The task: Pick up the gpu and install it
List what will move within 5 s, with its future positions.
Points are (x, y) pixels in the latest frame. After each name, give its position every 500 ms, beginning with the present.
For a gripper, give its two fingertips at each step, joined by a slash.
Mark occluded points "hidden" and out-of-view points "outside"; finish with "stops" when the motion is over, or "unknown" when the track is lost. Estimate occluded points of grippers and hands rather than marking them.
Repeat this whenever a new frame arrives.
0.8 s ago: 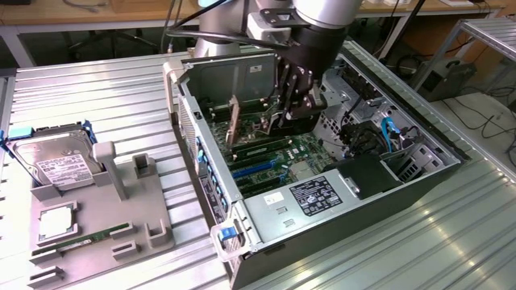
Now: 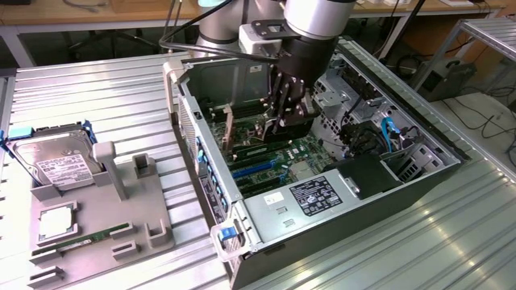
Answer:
graphics card with metal bracket: (269, 129) (266, 132) (263, 134) (260, 137) (258, 140) (258, 141) (257, 142) (257, 142) (256, 143) (256, 146) (255, 149)
black robot gripper: (278, 131)/(276, 126) (275, 134)/(272, 128) (272, 137)/(269, 132) (269, 141)/(267, 135) (267, 144)/(265, 138) (266, 145)/(264, 139) (266, 146)/(263, 140) (265, 146)/(263, 141) (265, 147)/(263, 141) (264, 150)/(262, 144) (263, 153)/(261, 148)

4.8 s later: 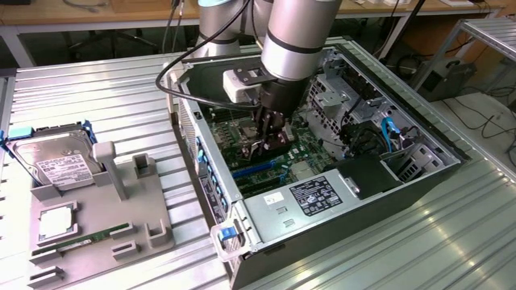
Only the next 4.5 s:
graphics card with metal bracket: (256, 148) (255, 151) (255, 154) (255, 156) stops
black robot gripper: (264, 152)/(261, 147) (263, 155)/(261, 149) (263, 157)/(260, 151) (263, 159)/(260, 153) (263, 159)/(260, 154) (263, 159)/(260, 154) (263, 160)/(260, 154) (262, 161)/(260, 155) (259, 157)/(256, 149) (255, 151)/(250, 139)

